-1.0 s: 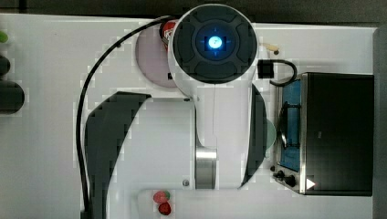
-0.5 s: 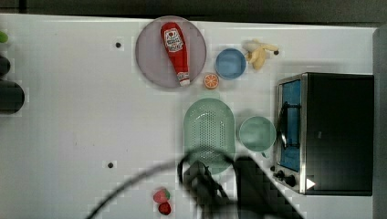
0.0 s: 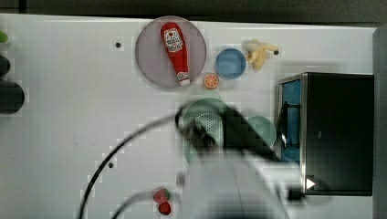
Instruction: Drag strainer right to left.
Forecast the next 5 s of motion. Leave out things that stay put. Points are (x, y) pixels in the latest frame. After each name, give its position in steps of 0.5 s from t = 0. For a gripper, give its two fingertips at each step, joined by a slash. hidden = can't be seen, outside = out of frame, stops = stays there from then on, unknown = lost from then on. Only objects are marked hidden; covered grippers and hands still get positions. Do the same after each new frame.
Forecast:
green oval strainer: (209, 136) (209, 136) (209, 136) (209, 135) (199, 134) (174, 136) (149, 135) (132, 134) (121, 135) (106, 134) (86, 136)
gripper: (230, 170)/(200, 134) (206, 149)/(195, 123) (200, 150)/(196, 125) (191, 147)/(188, 123) (185, 146)/(184, 122) (156, 151)/(155, 127) (130, 148)/(130, 124) (115, 144)/(116, 119) (104, 147)/(106, 123) (88, 147)/(90, 122) (67, 149)/(68, 125)

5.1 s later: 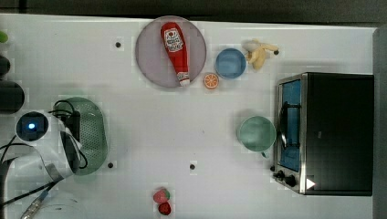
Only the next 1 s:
gripper: (65, 151)/(66, 127) (66, 158)/(63, 134) (96, 113)/(79, 85)

